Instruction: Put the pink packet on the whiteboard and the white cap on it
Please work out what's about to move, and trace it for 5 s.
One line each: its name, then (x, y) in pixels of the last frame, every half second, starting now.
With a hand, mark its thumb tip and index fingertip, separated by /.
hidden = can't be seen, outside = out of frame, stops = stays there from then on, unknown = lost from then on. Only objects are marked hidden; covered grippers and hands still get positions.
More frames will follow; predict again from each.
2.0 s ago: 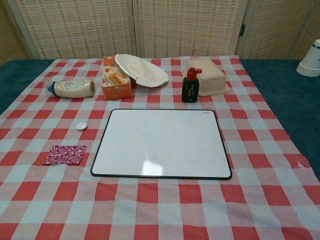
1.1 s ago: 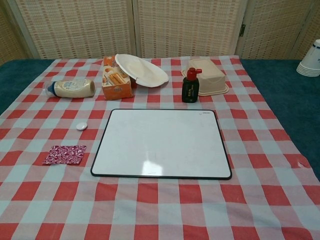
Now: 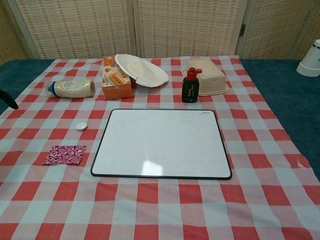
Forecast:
robot hand: (0, 145)/(17, 107) (34, 151)/(53, 118) (38, 161)/(54, 134) (46, 157)/(63, 129) (50, 157)/(67, 130) (50, 159)/(66, 134) (54, 165)/(69, 142) (57, 167)/(71, 144) (58, 164)/(73, 141) (59, 166)/(72, 144) (59, 165)/(70, 145)

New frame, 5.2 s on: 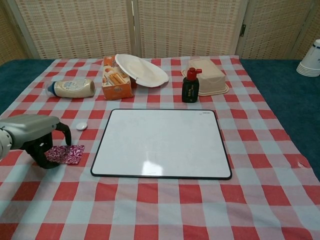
pink patterned packet: (63, 155) (74, 141) (107, 133) (140, 128) (155, 123) (162, 129) (154, 126) (149, 133) stops
robot hand: (58, 164)/(69, 145) (67, 150)/(79, 131) (100, 142)/(110, 123) (134, 137)/(142, 118) (151, 133)/(158, 113) (158, 139)/(166, 119) (150, 136)/(157, 117) (144, 133)/(155, 106) (119, 115)/(128, 90) (96, 117)/(105, 98) (82, 124)/(89, 109)

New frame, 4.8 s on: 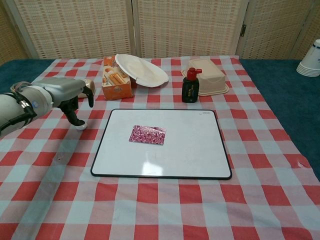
round white cap: (82, 126) (82, 126) (82, 126) (82, 126) (82, 126) (82, 126) (86, 124) (106, 118) (145, 126) (149, 130) (153, 130)
robot hand: (83, 122)/(91, 106) (80, 126)/(85, 113) (78, 130)/(82, 117) (81, 133)/(86, 121) (79, 131)/(83, 120) (79, 131)/(83, 121) (83, 129)/(87, 119) (103, 122)/(107, 112) (142, 131)/(146, 120) (147, 135)/(150, 124) (151, 135)/(153, 124)

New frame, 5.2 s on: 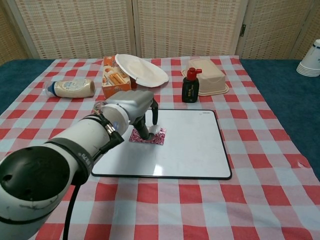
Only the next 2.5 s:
robot hand: (153, 136)/(154, 124) (150, 136)/(152, 124) (135, 134)/(139, 120) (81, 113)/(86, 82) (18, 89)/(24, 35) outside

